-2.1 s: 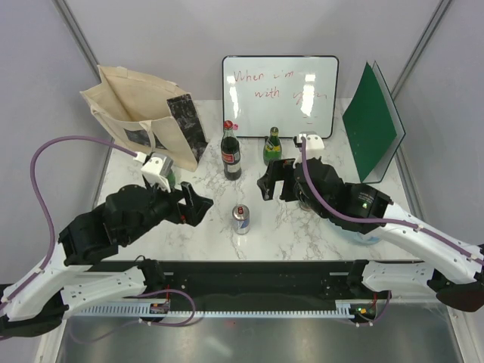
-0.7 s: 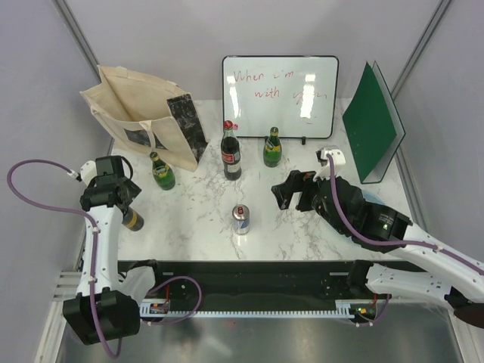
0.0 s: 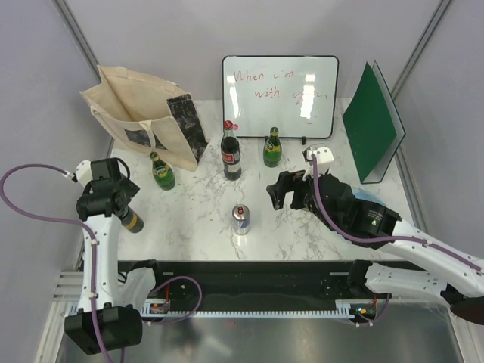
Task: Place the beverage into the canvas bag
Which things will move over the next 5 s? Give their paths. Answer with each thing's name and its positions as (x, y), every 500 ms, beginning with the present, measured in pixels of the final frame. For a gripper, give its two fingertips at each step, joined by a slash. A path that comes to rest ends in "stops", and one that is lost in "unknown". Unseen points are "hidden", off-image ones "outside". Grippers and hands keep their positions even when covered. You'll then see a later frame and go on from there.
black and yellow can: (130, 218) (130, 218) (130, 218) (130, 218) (127, 210) (117, 136) (124, 86) hidden hidden hidden hidden
robot's left gripper: (111, 212)/(127, 192) (113, 221)/(130, 202) (114, 222)/(129, 204) (116, 220)/(129, 205) (111, 211)/(124, 198) (85, 121)/(103, 108) (105, 76)/(124, 68) (121, 89)/(138, 84) (142, 83)/(158, 79) (126, 101)/(141, 94) (123, 110)/(137, 101)

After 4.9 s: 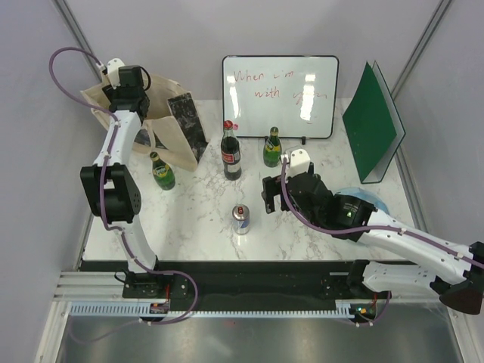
robot's left gripper: (121, 106)/(135, 98) (130, 122)/(142, 113) (121, 120)/(133, 111) (122, 121)/(134, 112) (122, 124)/(136, 114) (117, 106)/(135, 93) (133, 103)/(156, 93) (155, 108)/(183, 104) (209, 196)/(234, 205) (225, 206)/(250, 215) (229, 211)/(252, 219)
robot's right gripper: (263, 193)/(291, 183) (261, 192)/(289, 182) (261, 191)/(288, 181) (262, 192)/(289, 182) (264, 192)/(291, 182) (266, 191)/(293, 181) (269, 191)/(296, 181) (272, 192)/(300, 183) (293, 190)/(322, 183) (296, 188)/(326, 181) (298, 187)/(328, 180)

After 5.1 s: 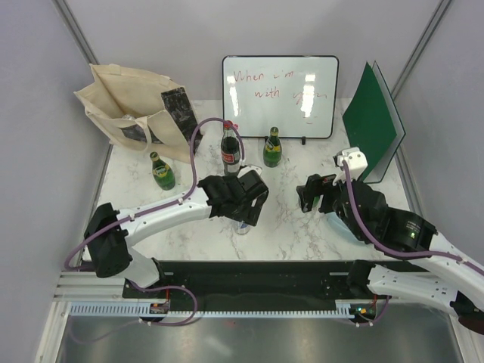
silver and blue can: (241, 219) (241, 219) (233, 190) hidden hidden hidden hidden hidden hidden hidden hidden
robot's left gripper: (229, 211)/(252, 218) (233, 211)/(248, 216) (224, 187)/(240, 191) (152, 89)/(170, 84) (118, 82)/(134, 74) (135, 101)/(149, 94) (124, 102)/(137, 94) (131, 109)/(142, 101) (136, 116)/(147, 109) (141, 124)/(152, 117) (140, 123)/(154, 114)
robot's right gripper: (298, 187)/(328, 180) (299, 187)/(329, 180) (297, 188)/(327, 181) (293, 189)/(322, 181) (288, 189)/(317, 181) (282, 190)/(310, 181) (278, 191)/(306, 182) stops

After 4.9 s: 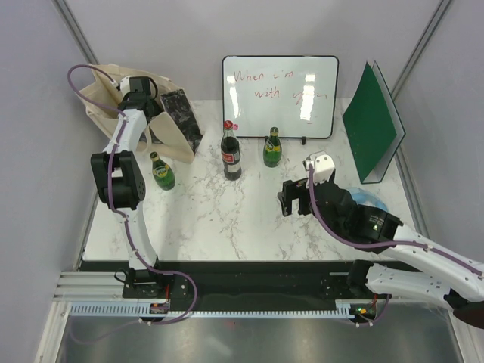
green glass bottle: (163, 172) (163, 172) (163, 172) (163, 172) (163, 172) (163, 172) (163, 172) (161, 174) (154, 178) (136, 143) (127, 104)
robot's left gripper: (141, 123)/(154, 115) (138, 118)/(153, 107) (139, 94)/(162, 84) (141, 168)/(164, 160) (144, 169)/(164, 162) (150, 162)/(164, 157) (151, 160)/(161, 156) (152, 160)/(159, 158) (145, 166)/(153, 164) (120, 129)/(129, 126) (114, 84)/(124, 82)

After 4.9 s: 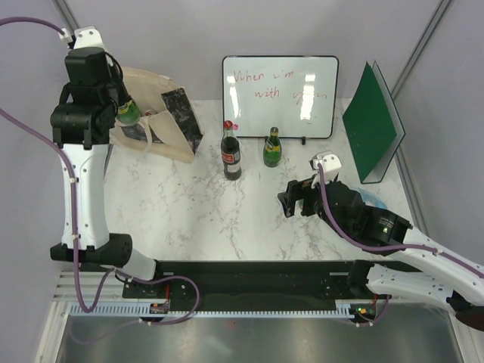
green glass bottle: (124, 107) (138, 92) (150, 98) hidden hidden hidden hidden hidden hidden hidden hidden
robot's left gripper: (109, 90)/(119, 87) (125, 72)/(134, 70) (139, 82)/(147, 80) (155, 99)/(163, 97) (160, 104)/(167, 102) (162, 108)/(169, 106) (162, 105)/(169, 103) (155, 100)/(162, 97) (163, 110)/(170, 107) (166, 117)/(173, 115) (162, 113)/(176, 108)

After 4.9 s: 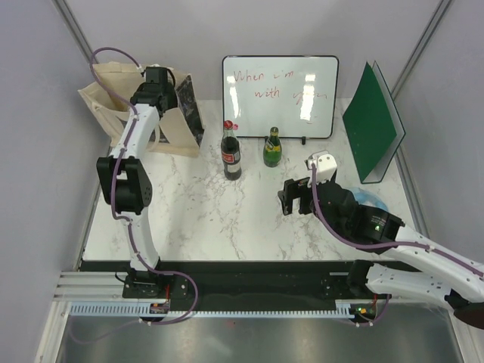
green glass bottle: hidden (310, 194) (310, 194) (310, 194) (310, 194) (310, 194) (309, 193) (286, 199) (256, 209) (237, 217) (236, 219)
robot's left gripper: (163, 114)/(176, 109) (153, 99)/(170, 92) (163, 96)/(190, 91) (239, 140)/(263, 151) (288, 177)/(307, 192) (308, 175)/(325, 188) (314, 180)/(319, 184) (289, 191)/(296, 195) (248, 199)/(255, 203) (238, 199)/(246, 202) (230, 204)/(242, 208)
robot's right gripper: (279, 192)/(307, 184) (282, 193)/(309, 185) (284, 190)/(312, 183) (316, 159)/(347, 156) (330, 155)/(362, 154) (336, 158)/(367, 156) (335, 160)/(366, 158) (331, 162)/(363, 160) (321, 165)/(352, 162) stops

